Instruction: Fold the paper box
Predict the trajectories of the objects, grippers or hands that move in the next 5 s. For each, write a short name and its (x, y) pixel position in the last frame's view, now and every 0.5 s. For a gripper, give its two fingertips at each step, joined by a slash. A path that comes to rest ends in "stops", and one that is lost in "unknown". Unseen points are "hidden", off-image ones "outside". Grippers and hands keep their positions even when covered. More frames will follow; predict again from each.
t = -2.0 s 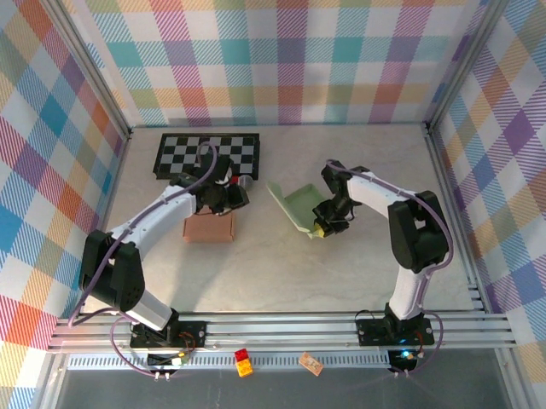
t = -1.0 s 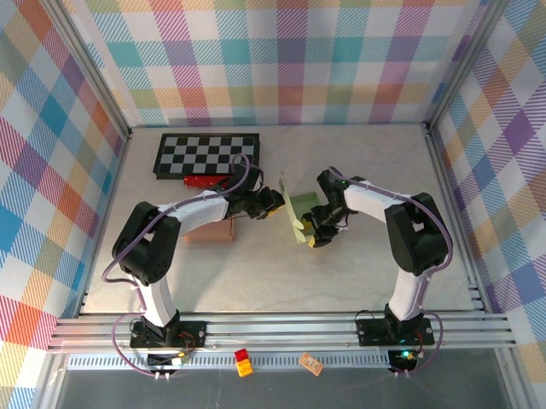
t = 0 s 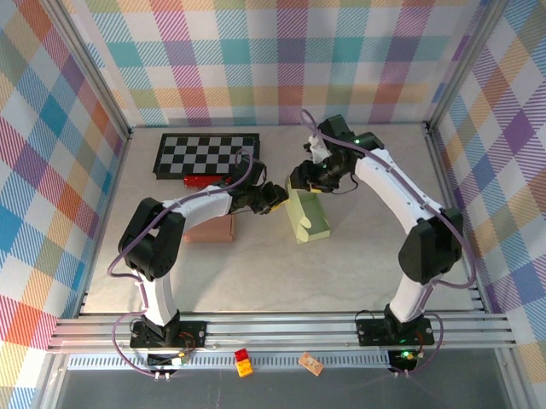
light green paper box: (307, 214) (307, 214) (310, 214) (314, 211) (317, 211) (318, 210) (318, 213) (318, 215) (318, 214) stops
robot's left gripper: (281, 204)/(286, 200) (280, 205)/(286, 201) (269, 203)/(277, 199) (259, 205)/(269, 201) (258, 211)/(269, 208) (268, 206)/(280, 207) (277, 201)/(290, 206) (267, 219)/(279, 224) (280, 212)/(292, 223) (288, 207)/(294, 214) (296, 202)/(296, 202)
robot's right gripper: (292, 188)/(306, 190) (287, 200)/(294, 200) (297, 192)/(298, 192) (316, 179)/(317, 180) (321, 183)/(322, 190) (320, 153)/(334, 170) (346, 171)/(367, 176) (361, 198)/(378, 206) (364, 213)/(381, 221) (363, 212)/(380, 219) (363, 205)/(380, 211)

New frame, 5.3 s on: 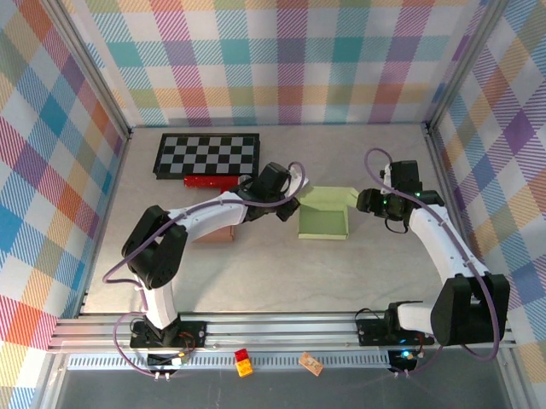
light green paper box: (324, 213) (305, 212) (295, 212) (292, 210) (293, 209) (291, 205) (288, 201) (290, 196) (293, 191) (295, 188) (297, 189)
robot's left gripper: (294, 202)/(294, 202) (271, 205)/(271, 205) (260, 202)/(260, 203) (260, 200)/(260, 201) (261, 198)/(261, 198) (260, 194)/(261, 194) (261, 188)/(261, 188) (267, 185)/(267, 185) (273, 181)/(273, 181) (274, 184)/(275, 184) (276, 186)/(277, 186)
robot's right gripper: (362, 203)/(379, 208) (337, 206)/(357, 201) (324, 198)/(339, 187) (320, 197)/(330, 189) (319, 196)/(322, 193) (317, 194)/(317, 193) (314, 191)/(314, 190) (315, 184)/(316, 184) (317, 183)/(317, 183) (317, 184)/(318, 184) (311, 192)/(329, 196)

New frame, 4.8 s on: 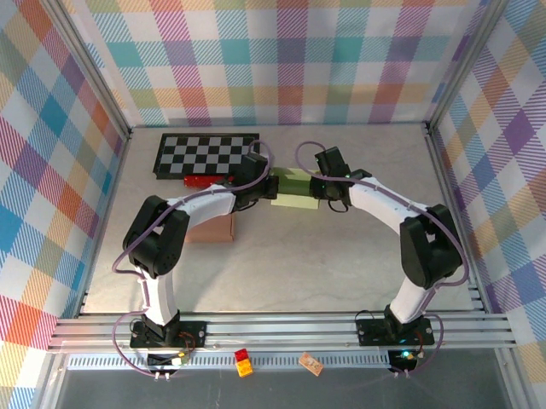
light green paper box: (296, 188) (299, 189) (299, 191) (300, 193) (301, 194) (301, 194) (299, 197) (296, 199) (294, 202) stops
robot's left gripper: (275, 185)/(275, 185) (277, 186)/(277, 186) (278, 188)/(278, 188) (278, 188)/(278, 188) (277, 190)/(278, 190) (269, 194)/(281, 195) (263, 200)/(278, 200) (265, 201)/(278, 198) (264, 207)/(275, 202) (264, 208)/(273, 204) (263, 212)/(272, 208)
robot's right gripper: (314, 189)/(323, 189) (313, 195)/(332, 207) (311, 174)/(317, 195) (306, 172)/(307, 184) (306, 178)/(306, 180) (305, 180)/(305, 181) (306, 193)/(306, 193) (304, 199)/(304, 199) (304, 209)/(304, 210) (305, 212)/(309, 220) (312, 195)/(324, 211)

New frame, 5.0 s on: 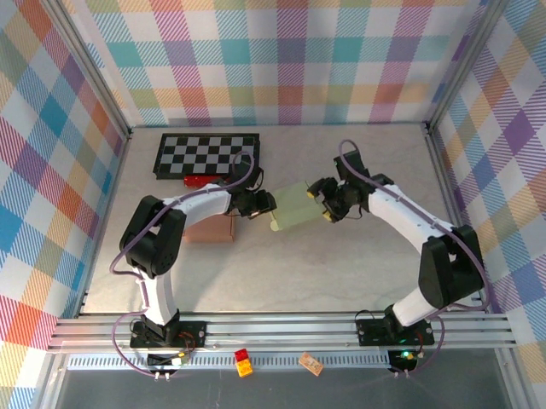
light green paper box: (295, 204) (296, 205) (296, 206) (294, 203) (294, 201) (293, 198) (302, 201) (303, 205) (303, 205) (305, 212) (306, 218)
robot's left gripper: (263, 211)/(272, 208) (270, 208)/(274, 206) (269, 208)/(272, 207) (267, 206)/(268, 205) (265, 207)/(270, 204) (258, 186)/(268, 183) (274, 193)/(284, 202) (283, 208)/(289, 227) (281, 202)/(288, 221) (284, 206)/(289, 223) (283, 217)/(287, 236)
robot's right gripper: (312, 196)/(324, 212) (312, 184)/(327, 192) (308, 191)/(322, 201) (305, 194)/(318, 205) (300, 193)/(308, 202) (303, 191)/(308, 199) (312, 193)/(316, 204) (314, 198)/(318, 210) (314, 197)/(319, 209) (314, 206)/(318, 218) (313, 220)/(317, 232)

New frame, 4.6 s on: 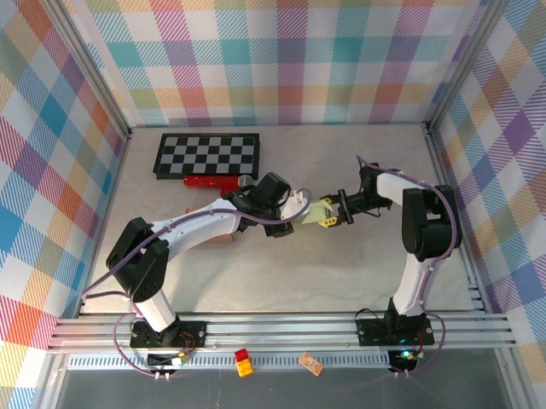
light green paper box: (305, 214) (306, 219) (306, 224) (306, 226) (306, 226) (305, 224) stops
robot's left gripper: (283, 209)/(289, 226) (283, 219)/(287, 237) (285, 220)/(289, 236) (288, 220)/(292, 235) (288, 220)/(293, 235) (289, 219)/(293, 233) (289, 219)/(293, 233) (289, 219)/(294, 233) (289, 219)/(294, 232) (289, 217)/(293, 231) (287, 215)/(292, 229)
robot's right gripper: (314, 211)/(318, 223) (313, 220)/(317, 232) (315, 220)/(320, 236) (329, 209)/(337, 229) (348, 200)/(357, 205) (334, 213)/(347, 210) (332, 214)/(339, 212) (334, 212)/(336, 211) stops

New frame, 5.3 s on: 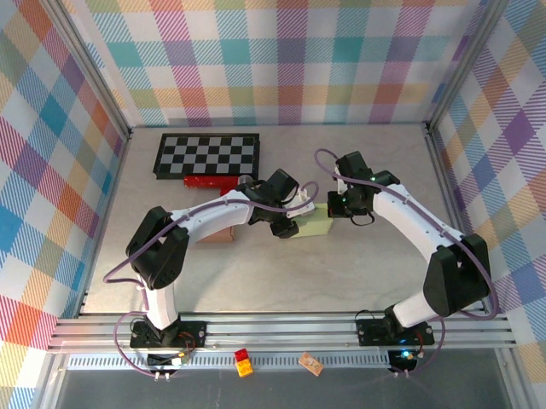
robot's left gripper: (286, 215)/(292, 229) (282, 217)/(291, 232) (280, 210)/(292, 222) (257, 199)/(269, 203) (268, 205)/(279, 211) (273, 206)/(280, 210) (275, 208)/(280, 211) (277, 209)/(280, 211) (280, 209)/(281, 209) stops

